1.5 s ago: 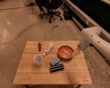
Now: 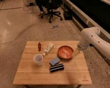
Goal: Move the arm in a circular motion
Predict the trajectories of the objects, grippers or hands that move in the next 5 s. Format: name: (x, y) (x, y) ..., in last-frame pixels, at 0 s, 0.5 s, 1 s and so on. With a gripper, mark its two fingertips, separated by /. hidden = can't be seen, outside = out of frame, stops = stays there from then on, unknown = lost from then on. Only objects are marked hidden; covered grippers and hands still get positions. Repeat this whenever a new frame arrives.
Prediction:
robot's right gripper: (81, 51)/(73, 57) (81, 51)/(73, 57) (78, 47)/(70, 53) (65, 44)/(58, 51) (52, 47)/(47, 56) (47, 58)/(47, 71) (64, 58)/(62, 70) (82, 51)/(76, 59) (75, 42)/(68, 49) (56, 42)/(52, 50) (44, 52)/(43, 62)

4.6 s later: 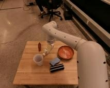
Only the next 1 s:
robot's right gripper: (53, 44)/(49, 52) (43, 54)/(43, 65) (49, 62)/(56, 74)

